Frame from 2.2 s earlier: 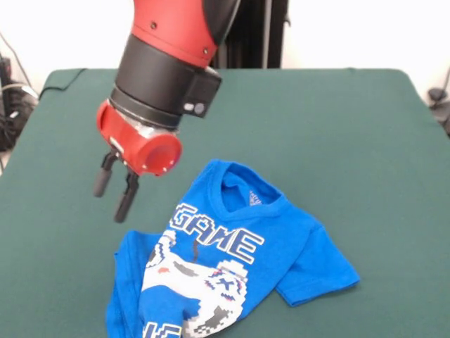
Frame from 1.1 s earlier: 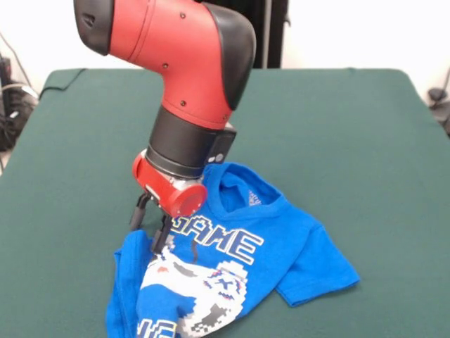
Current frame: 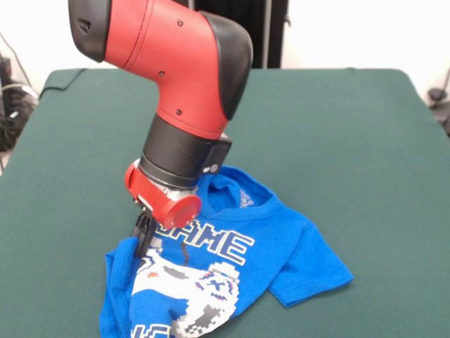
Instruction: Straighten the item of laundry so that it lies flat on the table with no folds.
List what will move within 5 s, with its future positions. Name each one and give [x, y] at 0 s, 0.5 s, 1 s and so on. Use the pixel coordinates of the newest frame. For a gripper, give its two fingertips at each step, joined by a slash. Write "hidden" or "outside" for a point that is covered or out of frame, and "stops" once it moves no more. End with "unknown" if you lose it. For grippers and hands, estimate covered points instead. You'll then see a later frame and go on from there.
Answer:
blue printed T-shirt: [210, 261] [209, 261] [198, 258] [158, 259] [120, 262] [107, 262] [115, 268] [130, 278] [129, 278] stops
gripper: [137, 253]/[132, 248] [132, 252]/[132, 252] [118, 236]/[118, 236] [84, 205]/[84, 205] [42, 196]/[42, 196] [14, 211]/[14, 211] [36, 232]/[36, 232] [115, 258]/[97, 245] [108, 259]/[89, 246] [70, 235]/[52, 219] outside

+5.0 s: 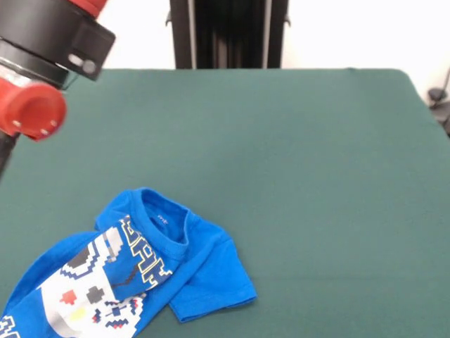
gripper: outside outside outside [26, 166]/[11, 147] [78, 175]/[58, 156] [104, 191]/[82, 172] [161, 217]/[137, 198] [181, 231]/[157, 212] [192, 239]/[169, 221] [184, 235]/[162, 217] [169, 225]/[147, 207]

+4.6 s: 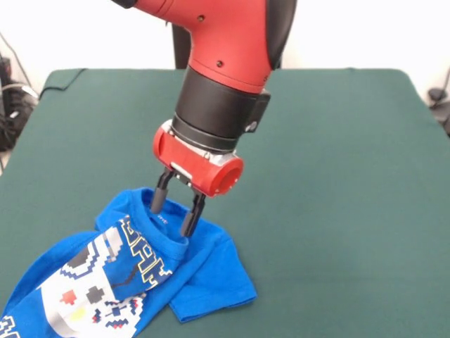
gripper: [181, 233]/[159, 215] [164, 224]/[143, 207] [156, 232]/[137, 217] [168, 236]/[150, 222] [178, 223]/[160, 209] [233, 193]/[213, 180] [264, 181]/[242, 169] [227, 172]/[207, 158] [176, 184]/[158, 169] [159, 217]/[141, 200] [163, 236]/[145, 219]

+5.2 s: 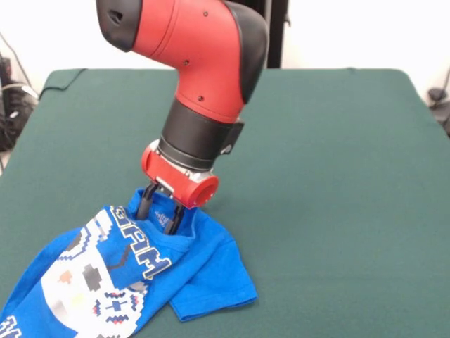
blue printed T-shirt: [126, 270] [126, 270] [126, 270] [126, 269] [129, 264] [133, 261] [145, 254] [175, 246] [211, 237] [239, 229] [259, 222]
gripper: [161, 238]/[142, 221] [160, 239]/[141, 223] [162, 235]/[143, 220] [172, 222]/[155, 207] [203, 214]/[186, 199] [210, 213]/[193, 198] [226, 207]/[210, 192] [262, 202]/[244, 188] [300, 198]/[282, 184] [326, 190]/[308, 176] [338, 183]/[321, 170]

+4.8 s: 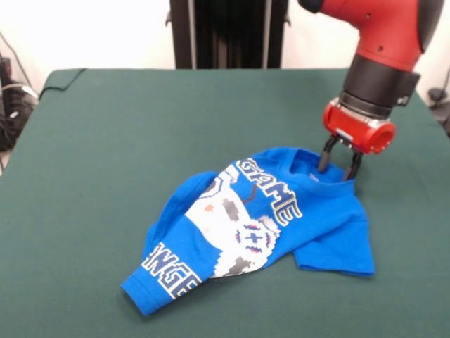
gripper: [339, 185]/[322, 172] [336, 183]/[320, 170] [319, 174]/[304, 160] [304, 144]/[292, 128] [286, 133]/[276, 116] [254, 145]/[245, 127] [235, 168]/[225, 148] [193, 189]/[186, 167] [172, 207]/[167, 184] [182, 220]/[177, 197] [189, 223]/[183, 201]

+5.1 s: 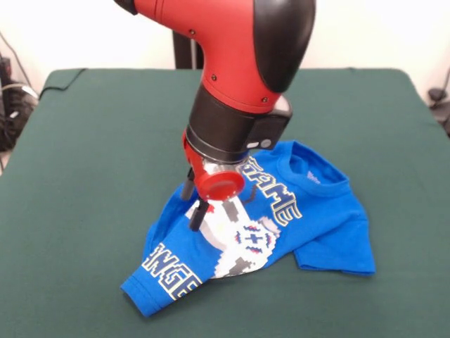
gripper: [189, 224]/[183, 201] [188, 222]/[182, 200] [184, 218]/[177, 196] [180, 219]/[173, 198] [179, 225]/[171, 205] [176, 224]/[169, 204] [172, 211]/[166, 191] [159, 204]/[153, 185] [157, 213]/[151, 194] [173, 219]/[166, 200] [182, 216]/[175, 197]

